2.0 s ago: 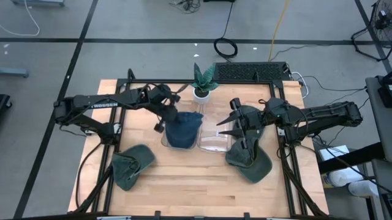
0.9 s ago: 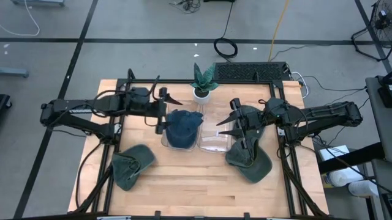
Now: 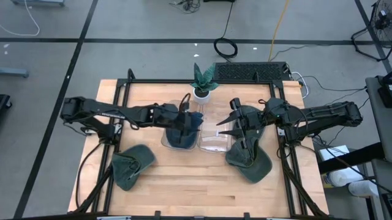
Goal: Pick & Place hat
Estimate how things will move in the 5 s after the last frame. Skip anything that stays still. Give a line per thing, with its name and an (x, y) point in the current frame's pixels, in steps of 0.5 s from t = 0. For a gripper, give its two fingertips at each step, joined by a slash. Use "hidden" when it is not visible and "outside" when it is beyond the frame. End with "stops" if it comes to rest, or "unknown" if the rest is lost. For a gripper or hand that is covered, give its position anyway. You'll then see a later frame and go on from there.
robot's left gripper: (200, 123)/(199, 130) (195, 118)/(195, 118) (192, 116)/(192, 117) (191, 120)/(192, 120) (192, 118)/(192, 120) (190, 111)/(189, 122) (178, 104)/(177, 122) (151, 102)/(153, 116) (142, 123)/(146, 130) (140, 142)/(146, 147) (136, 144)/(144, 153)

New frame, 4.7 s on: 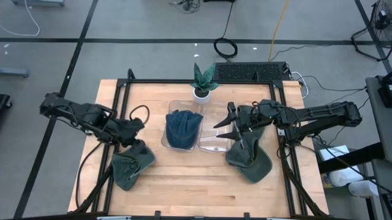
dark green cap: (132, 166) (132, 166) (132, 166) (132, 166) (132, 166) (132, 166) (133, 166) (134, 167) (148, 174) (164, 163) (168, 129)
robot's left gripper: (141, 146)/(147, 152) (135, 146)/(144, 155) (131, 160)/(141, 170) (128, 167)/(137, 178) (127, 162)/(135, 173) (133, 159)/(140, 170) (138, 162)/(141, 167) (141, 166)/(141, 166) (151, 176)/(151, 177) (163, 169)/(163, 170) (161, 138)/(162, 138)

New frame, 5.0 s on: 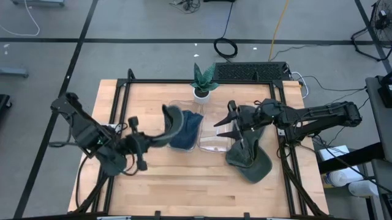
dark green cap: (168, 129) (174, 119) (180, 110) (181, 110) (188, 109) (194, 110) (200, 114) (222, 116) (238, 111) (232, 107) (223, 110)
robot's left gripper: (161, 138)/(162, 138) (164, 123)/(164, 124) (165, 126)/(165, 127) (163, 129)/(163, 129) (175, 128)/(175, 128) (176, 125)/(176, 126) (179, 114)/(181, 122) (176, 128)/(176, 139) stops
robot's right gripper: (217, 134)/(214, 126) (219, 130)/(216, 122) (215, 124)/(213, 111) (208, 123)/(205, 109) (206, 124)/(203, 110) (208, 123)/(207, 122) (220, 120)/(220, 119) (231, 113)/(231, 112) (233, 108)/(233, 108) (230, 104)/(230, 103) (225, 108)/(225, 107)

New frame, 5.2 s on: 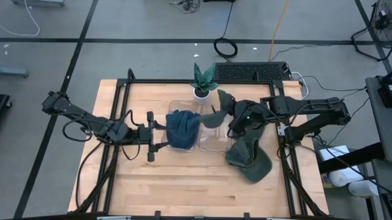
dark green cap: (220, 112) (218, 124) (217, 129) (217, 128) (217, 130) stops
robot's right gripper: (224, 108)/(223, 108) (223, 113)/(223, 112) (224, 120)/(224, 119) (223, 120)/(223, 119) (223, 119)/(223, 119) (221, 123)/(221, 123) (225, 121)/(225, 121) (222, 124)/(222, 122) (225, 122)/(224, 112) (208, 132)/(206, 121) (206, 122)/(205, 122)

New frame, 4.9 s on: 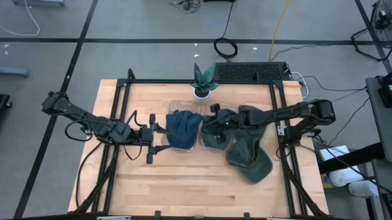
robot's left gripper: (175, 134)/(174, 146) (175, 134)/(174, 146) (175, 134)/(174, 146) (175, 134)/(174, 146) (175, 134)/(174, 146) (175, 133)/(174, 145) (175, 132)/(175, 143) (175, 132)/(175, 144) (171, 133)/(171, 144) (159, 130)/(160, 139) (158, 135)/(159, 144)
robot's right gripper: (204, 125)/(203, 123) (212, 127)/(212, 127) (214, 119)/(214, 118) (217, 129)/(216, 119) (224, 145)/(222, 132) (240, 164)/(237, 152) (245, 187)/(242, 175) (239, 203)/(239, 194) (250, 195)/(253, 190) (250, 178)/(253, 174) (244, 176)/(247, 172)

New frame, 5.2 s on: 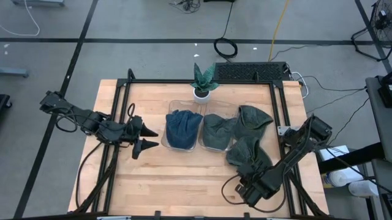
dark green cap: (250, 158) (251, 154) (247, 161) (243, 160) (239, 154) (230, 141) (216, 136) (192, 141) (168, 147) (155, 155) (159, 165)
robot's left gripper: (158, 135)/(159, 144) (158, 136)/(159, 145) (158, 137)/(158, 145) (159, 134)/(159, 144) (159, 134)/(159, 144) (159, 134)/(159, 144) (163, 130)/(161, 142) (162, 127)/(161, 140) (157, 129)/(155, 143) (156, 119)/(155, 134) (171, 124)/(167, 139)
robot's right gripper: (243, 176)/(246, 172) (246, 172)/(246, 171) (245, 174)/(245, 174) (247, 174)/(247, 174) (248, 171)/(248, 171) (245, 162)/(245, 162) (243, 156)/(243, 156) (216, 168)/(216, 168) (199, 163)/(199, 163) (196, 156)/(196, 156) (196, 159)/(196, 159)

